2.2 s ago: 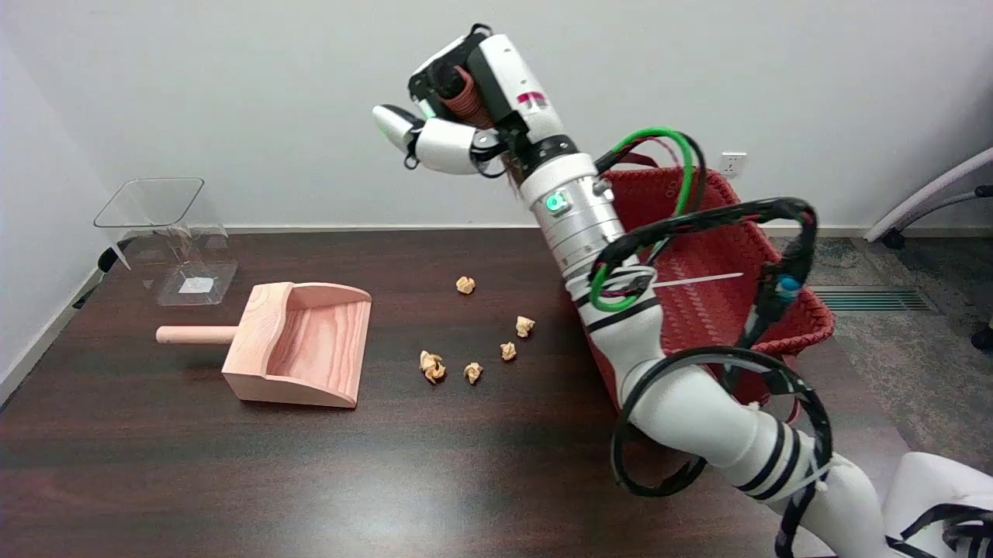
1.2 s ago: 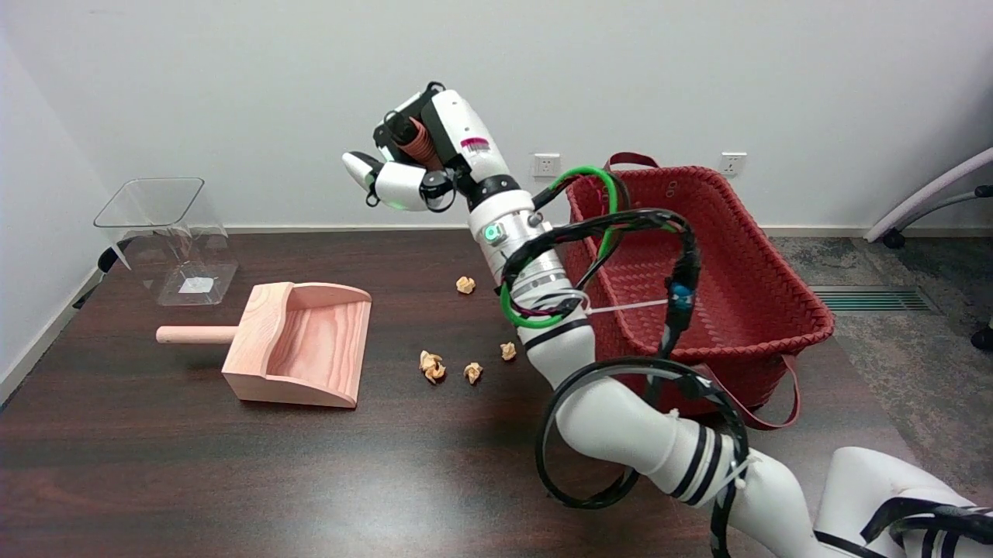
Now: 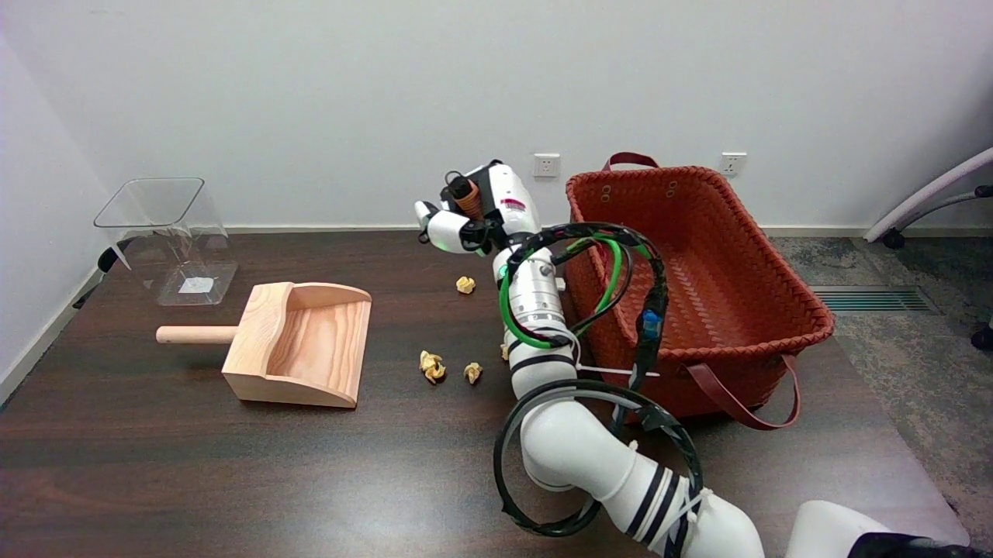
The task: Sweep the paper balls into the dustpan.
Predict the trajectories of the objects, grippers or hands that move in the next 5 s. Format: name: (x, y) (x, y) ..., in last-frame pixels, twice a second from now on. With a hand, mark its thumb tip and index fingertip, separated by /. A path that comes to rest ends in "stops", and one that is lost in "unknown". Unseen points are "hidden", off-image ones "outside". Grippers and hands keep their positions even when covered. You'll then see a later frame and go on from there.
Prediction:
brown hand brush: (521, 296) (524, 309) (508, 322) (479, 322) (445, 317) (410, 311) (368, 303) (328, 296) (330, 279) (363, 260) (404, 243)
large crumpled paper ball: (431, 366) (431, 366) (431, 366) hidden hidden hidden (348, 371) (299, 369) (292, 369) stops
small crumpled paper ball: (473, 372) (473, 372) (473, 372) hidden hidden hidden hidden (311, 375) (304, 374) stops
small crumpled paper ball: (507, 352) hidden hidden hidden hidden hidden hidden hidden (327, 381) stops
five-fingered robot hand: (417, 206)/(448, 203) (430, 219)/(457, 217) (414, 233)/(441, 232) (381, 233)/(410, 234) (344, 225)/(373, 228) (308, 216)/(338, 221) (272, 202)/(307, 209) (246, 190)/(285, 198) (234, 174)/(272, 179) (242, 165)/(277, 165) (260, 159)/(291, 155)

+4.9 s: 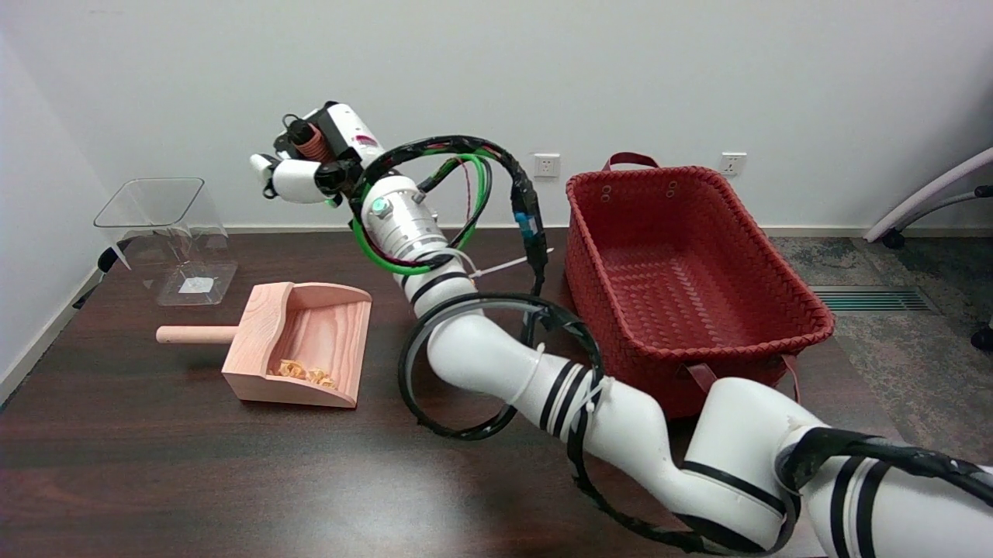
brown hand brush: (399, 243) (436, 241) (463, 245) (451, 258) (420, 274) (360, 284) (321, 286) (310, 275) (341, 254) (374, 259) (393, 285)
small crumpled paper ball: hidden hidden (466, 285) hidden hidden hidden hidden hidden hidden (371, 333) (371, 333)
five-fingered robot hand: (253, 158)/(284, 153) (313, 169)/(338, 165) (355, 182)/(379, 176) (351, 196)/(374, 191) (325, 209)/(349, 206) (269, 210)/(296, 209) (231, 199)/(261, 199) (202, 182)/(235, 180) (188, 162)/(223, 157) (226, 174)/(259, 168) (259, 203)/(292, 197)

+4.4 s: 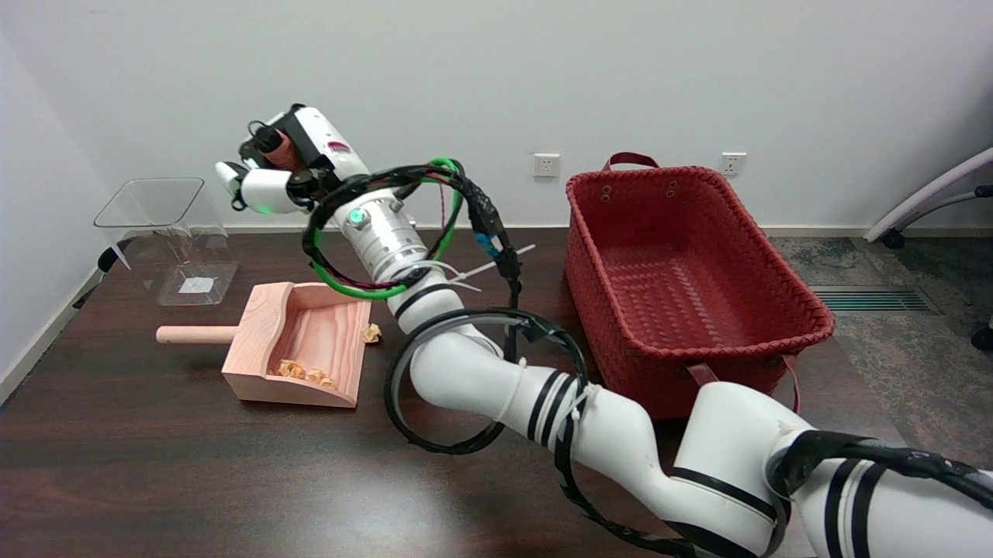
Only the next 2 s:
brown hand brush: (369, 253) (388, 278) (407, 303) (389, 310) (348, 305)
five-fingered robot hand: (217, 166)/(250, 160) (250, 195)/(283, 189) (283, 224)/(316, 219) (274, 229)/(308, 226) (237, 218)/(272, 217)

